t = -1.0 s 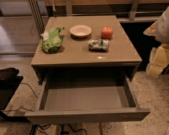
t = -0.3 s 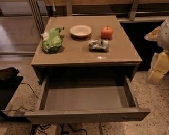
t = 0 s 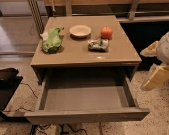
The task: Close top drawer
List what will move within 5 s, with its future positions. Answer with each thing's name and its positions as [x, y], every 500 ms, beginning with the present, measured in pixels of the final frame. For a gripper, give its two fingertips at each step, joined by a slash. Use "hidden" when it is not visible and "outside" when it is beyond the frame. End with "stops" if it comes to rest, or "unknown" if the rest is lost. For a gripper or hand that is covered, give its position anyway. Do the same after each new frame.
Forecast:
gray top drawer: [87, 96] [87, 96] [87, 96] [87, 96] [87, 96] [87, 96] [87, 96] [87, 96] [87, 96] [87, 92] [86, 83]
robot gripper with yellow fingers: [140, 54]/[142, 89] [135, 76]/[135, 93] [134, 84]/[133, 89] [128, 93]/[128, 97] [123, 103]/[123, 105] [119, 113]/[118, 116] [115, 117]/[115, 119] [114, 117]/[114, 120] [114, 117]/[114, 120] [114, 110]/[113, 128] [114, 95]/[111, 125]

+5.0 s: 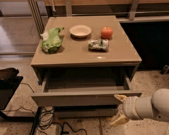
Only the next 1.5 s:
gray top drawer: [86, 83] [86, 78] [86, 77] [86, 75]
robot gripper with yellow fingers: [114, 95]/[111, 125] [109, 93]/[106, 105] [109, 92]/[108, 94] [110, 86]/[107, 103]

